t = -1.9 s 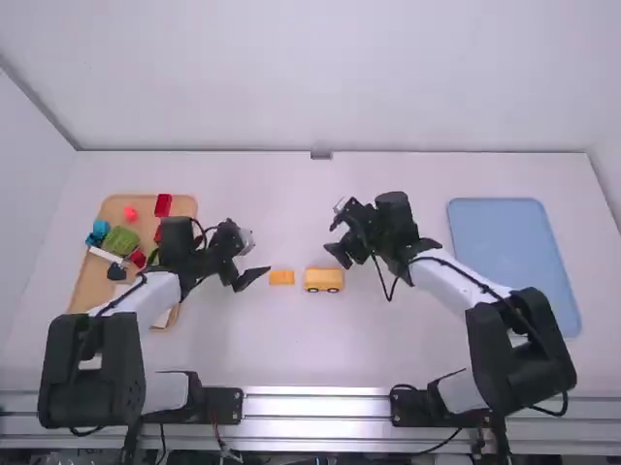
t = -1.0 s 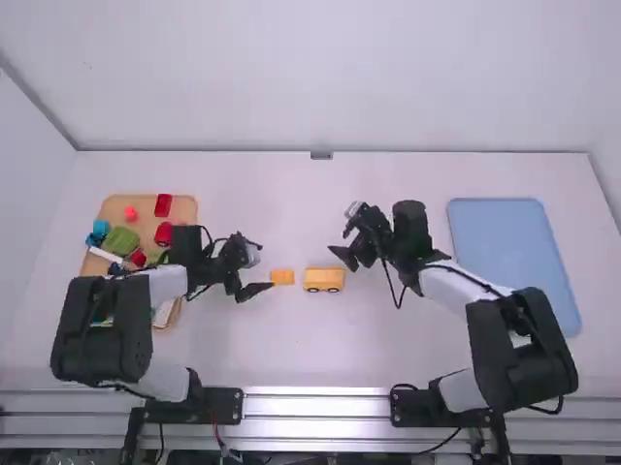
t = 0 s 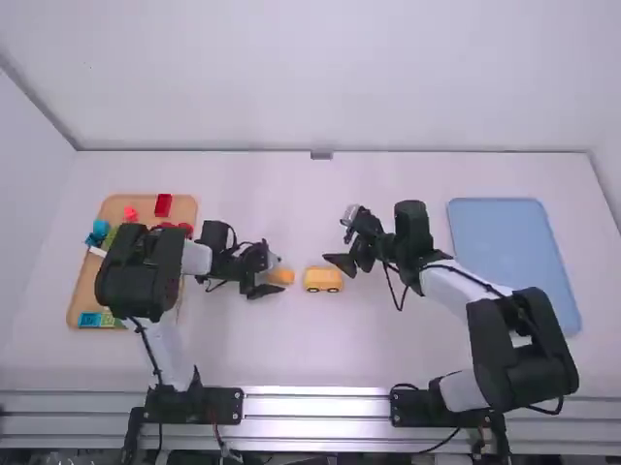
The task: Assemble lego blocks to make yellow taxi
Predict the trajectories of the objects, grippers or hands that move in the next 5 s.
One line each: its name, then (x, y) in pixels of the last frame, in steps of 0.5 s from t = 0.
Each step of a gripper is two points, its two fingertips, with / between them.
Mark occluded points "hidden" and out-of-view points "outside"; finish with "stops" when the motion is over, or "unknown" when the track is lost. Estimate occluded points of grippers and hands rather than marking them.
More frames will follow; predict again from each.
small yellow lego brick: (281, 277) (281, 277) (281, 277) (279, 275) (285, 270) (294, 265) (308, 268) (313, 270) (316, 271) stops
robot's left gripper: (281, 261)/(283, 289) (283, 268)/(284, 286) (282, 272)/(283, 283) (279, 270)/(281, 280) (282, 260)/(283, 271) (293, 262)/(294, 274) (311, 264)/(311, 275) (311, 268)/(312, 280) (314, 264)/(315, 275) (320, 268)/(320, 279) (319, 267)/(319, 278)
robot's right gripper: (324, 255)/(340, 221) (325, 254)/(341, 220) (325, 254)/(341, 221) (329, 249)/(348, 217) (327, 268)/(341, 233) (322, 286)/(327, 251) (321, 295)/(323, 260) (324, 294)/(324, 259) (320, 296)/(318, 265) (322, 289)/(322, 270) (322, 289)/(322, 270)

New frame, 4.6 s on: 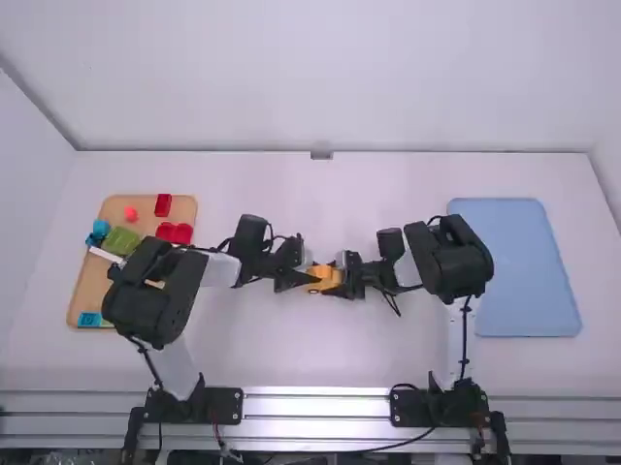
small yellow lego brick: (319, 272) (321, 273) (322, 273) (323, 274) (324, 274) (324, 274) (324, 271) (349, 254) (445, 221) (495, 238) (502, 269)
yellow lego car base: (325, 280) (325, 280) (326, 279) (327, 279) (328, 278) (328, 278) (325, 276) (349, 260) (446, 228) (495, 244) (502, 271)
robot's left gripper: (320, 268)/(320, 279) (319, 267)/(320, 278) (322, 270)/(323, 281) (327, 270)/(328, 280) (328, 269)/(328, 280) (330, 266)/(330, 280) (315, 254)/(314, 279) (282, 235)/(293, 268) (260, 227)/(283, 251) (251, 228)/(279, 247) (244, 224)/(279, 240)
robot's right gripper: (322, 289)/(322, 270) (322, 289)/(322, 270) (322, 289)/(322, 270) (324, 288)/(323, 269) (324, 288)/(324, 268) (324, 287)/(324, 268) (322, 288)/(322, 269) (337, 267)/(340, 250) (438, 233)/(457, 222) (497, 244)/(520, 245) (490, 258)/(530, 266)

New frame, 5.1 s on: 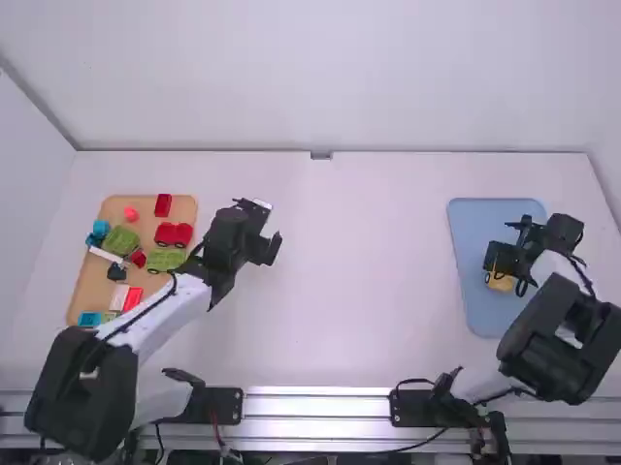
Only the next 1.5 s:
robot's left gripper: (240, 218)/(277, 234) (216, 206)/(261, 224) (191, 222)/(229, 229) (188, 256)/(208, 258)
robot's right gripper: (489, 256)/(530, 265) (440, 216)/(488, 210) (434, 210)/(475, 206) (448, 217)/(473, 217)

